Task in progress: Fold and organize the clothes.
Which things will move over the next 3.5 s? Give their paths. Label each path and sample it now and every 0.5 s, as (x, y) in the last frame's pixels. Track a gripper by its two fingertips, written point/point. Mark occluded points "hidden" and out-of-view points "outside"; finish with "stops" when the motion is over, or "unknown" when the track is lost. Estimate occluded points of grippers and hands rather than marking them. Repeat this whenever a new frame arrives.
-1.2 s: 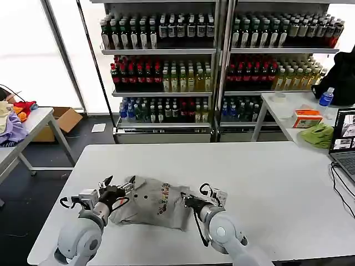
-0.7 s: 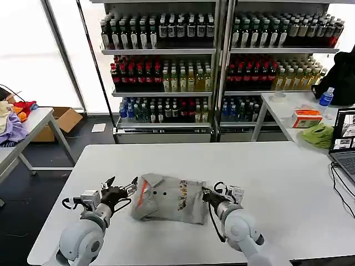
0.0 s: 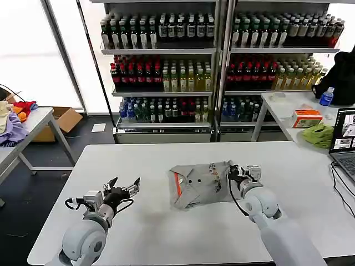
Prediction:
robot's left gripper: (120, 177)/(139, 177) (122, 178)/(140, 178) (123, 181)/(142, 181) (123, 183)/(142, 183) (122, 184)/(141, 183) (116, 177)/(136, 177) (110, 173)/(131, 173) (107, 172)/(128, 172)
robot's right gripper: (223, 165)/(239, 165) (230, 160)/(247, 158) (217, 168)/(235, 166) (215, 173)/(231, 173) (217, 174)/(234, 175) (240, 157)/(260, 157) (272, 169)/(295, 171) (278, 176)/(302, 178)

